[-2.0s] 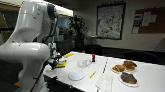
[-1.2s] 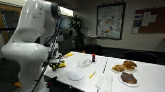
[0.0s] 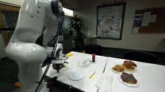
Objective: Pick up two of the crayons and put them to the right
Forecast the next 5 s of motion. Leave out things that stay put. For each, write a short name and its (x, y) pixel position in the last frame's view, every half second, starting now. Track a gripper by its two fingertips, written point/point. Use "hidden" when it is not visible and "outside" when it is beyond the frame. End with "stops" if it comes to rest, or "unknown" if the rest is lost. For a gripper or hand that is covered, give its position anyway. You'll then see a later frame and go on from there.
yellow crayon box: (59, 64) (59, 64) (59, 64) (59, 64) (59, 64) (59, 64) (59, 64) (59, 64) (58, 64) (61, 65) (64, 65)
gripper: (58, 71)/(58, 71) (57, 71)/(53, 71) (59, 66)/(52, 68) (59, 66)/(52, 68) (60, 66)/(53, 68) (59, 67)/(52, 69) (58, 69)/(54, 70) (58, 69)/(57, 69) (56, 69)/(55, 70) (53, 72)/(52, 73) (59, 72)/(57, 72)

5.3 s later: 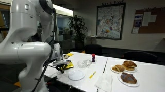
yellow crayon box: (66, 65) (67, 65) (68, 65) (68, 65) (66, 63) (65, 62) (64, 62) (62, 62) (61, 63) stops
gripper: (63, 72)/(62, 72) (65, 72)/(63, 72) (65, 72)/(63, 72) (63, 71)/(62, 71) (59, 69)/(58, 68) (58, 65)/(57, 64) (56, 65)/(55, 65) (53, 68)/(52, 67) (48, 67)/(48, 66) (42, 68)/(41, 67) (45, 68)/(44, 68)

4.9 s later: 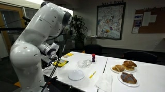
black crayon marker: (48, 66) (51, 64) (61, 62) (71, 60) (81, 60) (88, 65) (93, 70) (90, 73) (88, 74) stops
gripper: (44, 68)/(43, 68) (49, 66)/(48, 66) (59, 65)/(58, 64) (70, 62)/(69, 62) (81, 62)/(80, 62) (88, 65)/(87, 66) (93, 74)/(92, 74) (89, 75)/(88, 75) (87, 76)/(84, 74) (82, 70)/(77, 67) (71, 63)/(66, 61)

